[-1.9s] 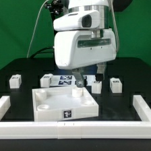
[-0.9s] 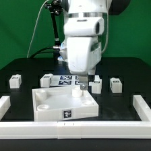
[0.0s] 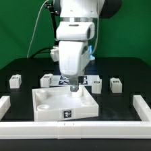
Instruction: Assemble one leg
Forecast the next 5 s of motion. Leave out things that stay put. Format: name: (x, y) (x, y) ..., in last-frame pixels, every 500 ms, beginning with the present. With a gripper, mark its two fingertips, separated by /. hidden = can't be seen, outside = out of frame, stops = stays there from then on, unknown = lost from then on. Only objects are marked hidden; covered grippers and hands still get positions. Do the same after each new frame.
white square tabletop: (64, 103) (64, 103) (64, 103) (64, 103) (64, 103) (64, 103) (64, 105) (64, 105) (80, 107) (99, 110) (107, 111)
gripper: (75, 91)/(79, 84) (73, 90)/(71, 81) (73, 92)/(71, 83) (65, 91)/(62, 81) (65, 96)/(62, 86) (65, 97)/(63, 88) (64, 93)/(64, 92) (64, 93)/(64, 92) (80, 94)/(79, 93) (98, 96)/(98, 95) (105, 98)/(104, 97)

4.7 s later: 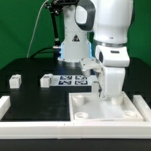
white square tabletop: (104, 111) (108, 111) (110, 111) stops
gripper: (103, 97)/(102, 96) (107, 98)/(107, 97) (110, 96)/(110, 95) (111, 101)/(108, 91) (112, 102)/(108, 90) (109, 91)/(107, 81) (107, 83)/(107, 74) (104, 82)/(115, 76) (108, 79)/(125, 77) (107, 78)/(125, 77) (107, 77)/(124, 76)

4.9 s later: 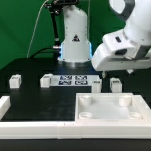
white table leg with tags: (116, 85) (116, 85) (116, 85) (116, 85) (116, 85) hidden (116, 82) (117, 64) (118, 60) (119, 63) (126, 65)
gripper: (107, 77)/(124, 76) (106, 80)/(123, 78) (108, 82)/(124, 80) (107, 83)/(123, 81) (108, 85)/(124, 83) (113, 86)/(120, 84) (113, 85)/(120, 83) (114, 62)/(122, 62) (117, 60)/(124, 60) (115, 61)/(124, 61) (123, 61)/(131, 61)

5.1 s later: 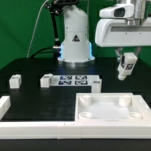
white table leg with tags: (127, 66) (130, 71) (128, 71) (130, 78) (132, 84) (134, 90) (137, 96) (139, 98) (139, 101) (140, 101) (140, 101)
gripper: (124, 62)/(132, 61) (126, 65)/(135, 65) (123, 66)/(132, 65) (124, 73)/(134, 72) (136, 73)/(148, 71) (130, 76)/(141, 74) (130, 90)/(141, 88) (132, 91)/(143, 89) (132, 96)/(143, 94) (127, 97)/(148, 93) (126, 96)/outside

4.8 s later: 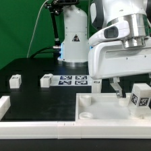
white table leg with tags: (140, 101) (140, 101) (140, 101) (140, 101) (140, 101) (139, 101) (138, 101) (136, 101) (136, 101) (137, 101) (138, 102)
gripper: (125, 97)/(150, 93) (128, 92)/outside (124, 93)/(149, 88) (123, 92)/(148, 87) (125, 95)/(150, 89) (132, 94)/(143, 91) (131, 93)/(143, 92) (130, 92)/(144, 93) (134, 91)/(145, 94) (135, 90)/(146, 95) (128, 90)/outside

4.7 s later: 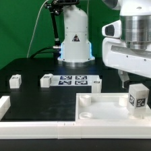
gripper: (132, 89)/(150, 95) (126, 92)/outside (126, 97)/outside (129, 97)/(146, 94) (131, 97)/(143, 95) (130, 95)/(144, 96) (132, 94)/(143, 98) (133, 93)/(144, 99) (127, 93)/outside (121, 99)/outside (123, 102)/(150, 98)

